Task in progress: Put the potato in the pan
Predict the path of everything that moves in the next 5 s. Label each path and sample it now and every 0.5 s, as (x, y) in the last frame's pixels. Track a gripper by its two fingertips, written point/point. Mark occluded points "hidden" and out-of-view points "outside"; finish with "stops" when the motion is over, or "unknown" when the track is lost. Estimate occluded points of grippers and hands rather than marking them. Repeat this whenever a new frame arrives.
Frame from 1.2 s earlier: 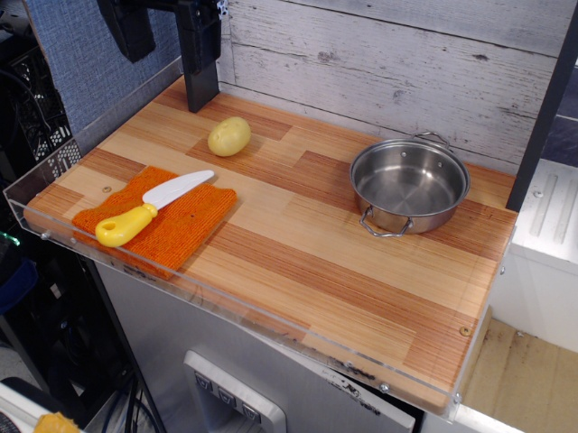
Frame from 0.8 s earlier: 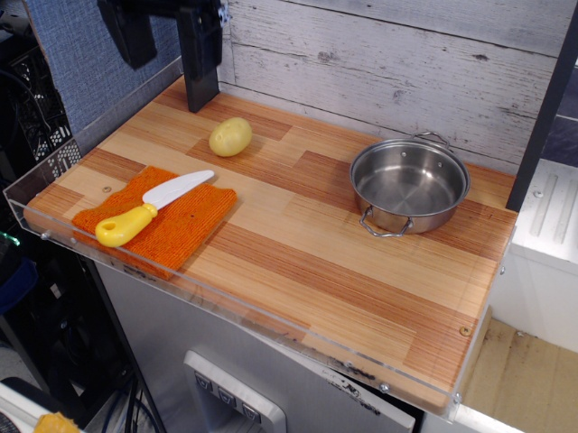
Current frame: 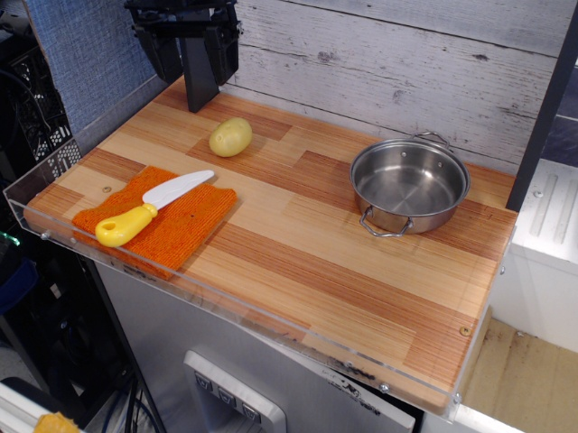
yellow potato: (229, 136) (229, 136) (229, 136) (229, 136) (226, 136) (273, 144) (321, 152) (366, 154) (391, 137) (392, 135) (420, 173)
black robot gripper: (171, 81)/(223, 83) (184, 97)/(238, 104) (193, 127)/(245, 138) (199, 140)/(249, 152) (204, 144)/(245, 153) (251, 149)/(291, 165) (298, 155)/(336, 176) (344, 154)/(381, 180) (371, 140)/(408, 164) (373, 140)/(408, 161) (371, 137)/(412, 160)

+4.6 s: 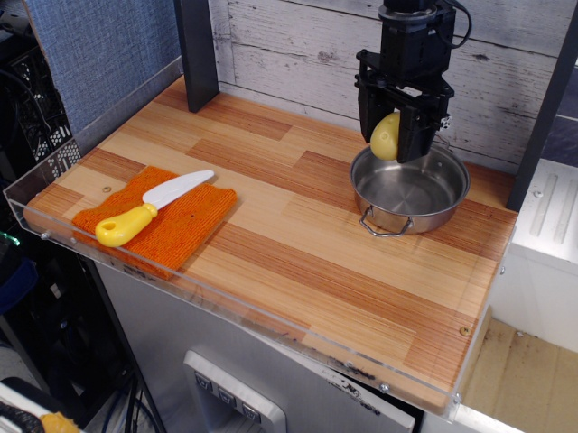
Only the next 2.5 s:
yellow potato: (390, 136) (427, 182) (399, 199) (407, 198) (409, 200) (409, 203)
black robot gripper: (370, 141)/(406, 161) (371, 136)/(414, 159) (365, 127)/(428, 140) (261, 42)/(323, 47) (241, 29)/(303, 40) (241, 34)/(303, 51)

